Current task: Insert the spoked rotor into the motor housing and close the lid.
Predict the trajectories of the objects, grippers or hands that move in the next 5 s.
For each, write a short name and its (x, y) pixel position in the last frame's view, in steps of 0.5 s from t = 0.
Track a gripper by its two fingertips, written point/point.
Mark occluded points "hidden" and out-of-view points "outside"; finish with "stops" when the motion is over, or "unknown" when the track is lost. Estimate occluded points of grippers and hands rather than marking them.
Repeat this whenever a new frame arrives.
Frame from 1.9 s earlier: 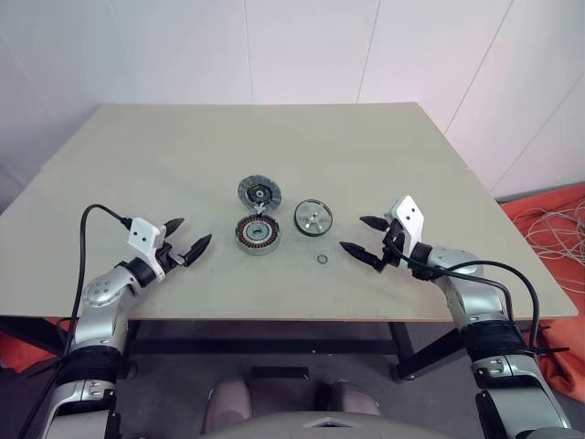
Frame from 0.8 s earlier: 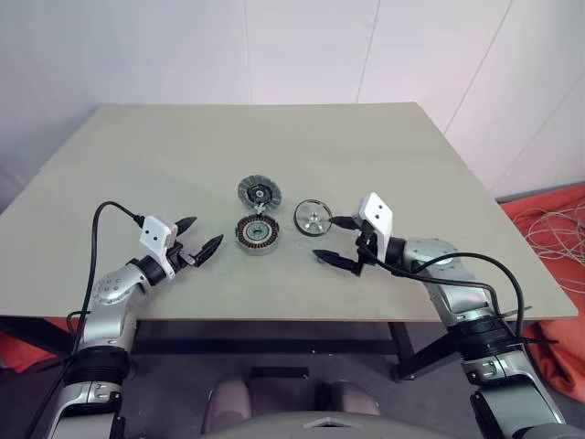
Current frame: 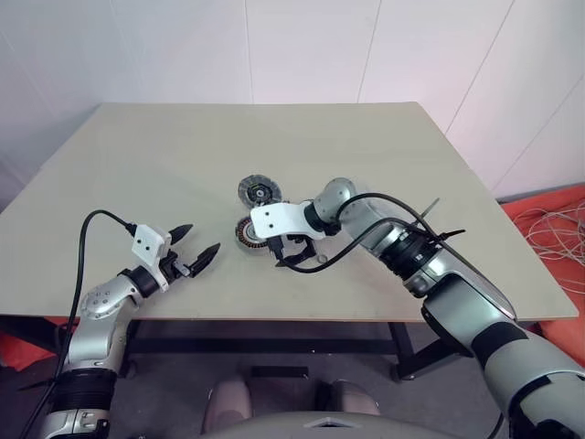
round motor housing: (258, 234) (256, 234) (254, 230) (249, 238) (257, 252) (258, 259) (261, 260) stops
round motor lid: (260, 193) (258, 193) (271, 192) (267, 198) (268, 209) (261, 217) stops
small metal ring: (322, 259) (321, 259) (316, 259) (317, 258) hidden (317, 258) (319, 258) (320, 258) (320, 258) (321, 258) (293, 245)
right gripper: (277, 229)/(275, 265) (273, 226)/(280, 265) (268, 221)/(278, 246) (263, 225)/(276, 248) (272, 236)/(286, 258) (270, 243)/(287, 267) (293, 231)/(302, 270) (317, 234)/(307, 266) (322, 243)/(311, 265) (322, 252)/(317, 262) (294, 240)/(291, 249)

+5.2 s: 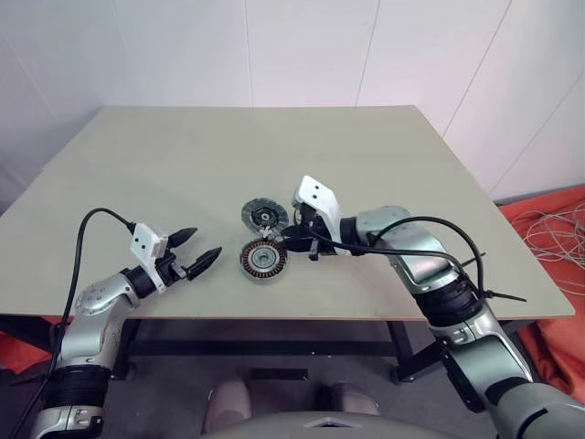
small metal ring: (280, 239) (261, 255) (259, 259) (261, 258) stops
left gripper: (197, 229)/(222, 247) (200, 241)/(222, 262) (208, 249)/(229, 275) (209, 247)/(229, 273) (210, 245)/(230, 272) (212, 243)/(231, 271) (213, 243)/(232, 271) (213, 242)/(232, 269) stops
right gripper: (281, 233)/(278, 243) (262, 248)/(258, 257) (260, 252)/(255, 261) (263, 252)/(260, 262) (262, 240)/(255, 262) (262, 231)/(254, 259) (263, 244)/(260, 251) (262, 252)/(260, 258) stops

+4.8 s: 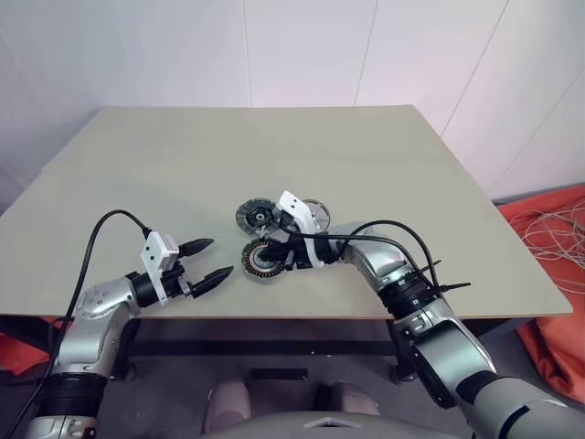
spoked metal rotor: (312, 218) (312, 218) (312, 218) (311, 218) (309, 217) (306, 217) (308, 213) (316, 217) (287, 230) (271, 244) (263, 252)
left gripper: (215, 240)/(234, 266) (215, 239)/(235, 265) (213, 239)/(232, 266) (213, 239)/(232, 264) (212, 239)/(232, 264) (212, 239)/(232, 264) (213, 237)/(233, 262) (212, 236)/(232, 262) (210, 234)/(230, 260) (204, 235)/(225, 260) (202, 236)/(223, 261)
right gripper: (260, 252)/(258, 256) (261, 253)/(259, 259) (306, 220)/(306, 228) (321, 205)/(335, 218) (315, 208)/(329, 224) (307, 209)/(321, 226) (310, 215)/(315, 223) (319, 221)/(323, 227) (293, 235)/(298, 241) (276, 249)/(280, 255) (269, 256)/(273, 263)

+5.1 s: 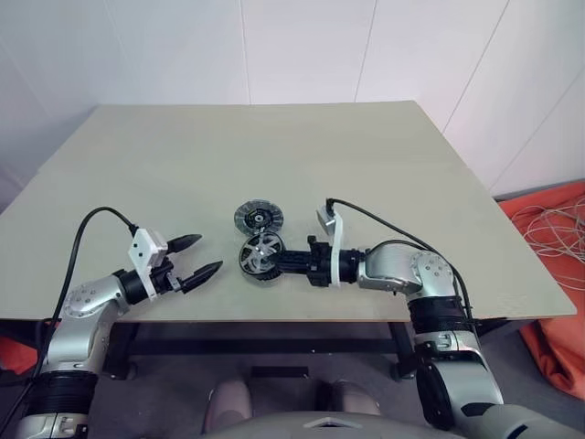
right gripper: (268, 257)/(271, 264) (265, 253)/(269, 261) (261, 254)/(264, 262) (263, 255)/(267, 262) (263, 255)/(267, 262) (271, 248)/(277, 257) (281, 240)/(284, 246) (275, 238)/(272, 243) (255, 239)/(252, 244) (262, 251)/(260, 255) (295, 234)/(292, 243)

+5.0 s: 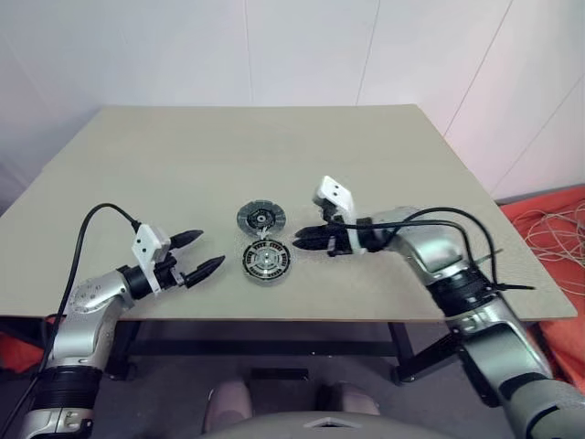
round motor lid: (261, 219) (259, 218) (253, 219) (249, 219) (253, 217) (272, 215) (285, 215) (277, 213) stops
right gripper: (295, 234)/(292, 243) (290, 232)/(312, 268) (278, 243)/(311, 269) (274, 255)/(307, 270) (276, 260)/(294, 267) (280, 254)/(293, 265) (280, 247)/(292, 265) (275, 241)/(287, 265) (266, 234)/(278, 275) (266, 233)/(295, 276) (270, 241)/(297, 269)

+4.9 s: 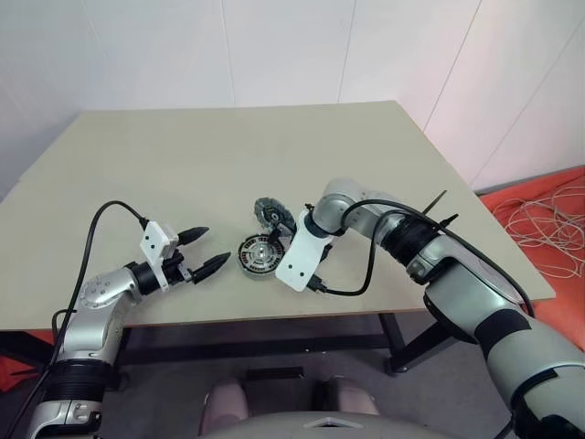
round motor lid: (275, 217) (281, 217) (286, 217) (286, 220) (283, 222) (283, 223) (285, 223) (283, 224) (276, 231) (267, 241) (262, 246)
left gripper: (209, 229)/(231, 252) (209, 228)/(231, 252) (209, 227)/(231, 252) (210, 227)/(231, 252) (210, 228)/(231, 252) (210, 226)/(231, 251) (200, 233)/(222, 256) (197, 234)/(220, 257) (199, 233)/(222, 256) stops
right gripper: (270, 241)/(298, 270) (273, 240)/(294, 265) (275, 239)/(290, 260) (265, 237)/(284, 264) (249, 231)/(276, 272) (225, 162)/(235, 202) (307, 174)/(306, 185) (296, 209)/(295, 213) (281, 217)/(280, 221) (273, 218)/(271, 224) (268, 214)/(262, 233)

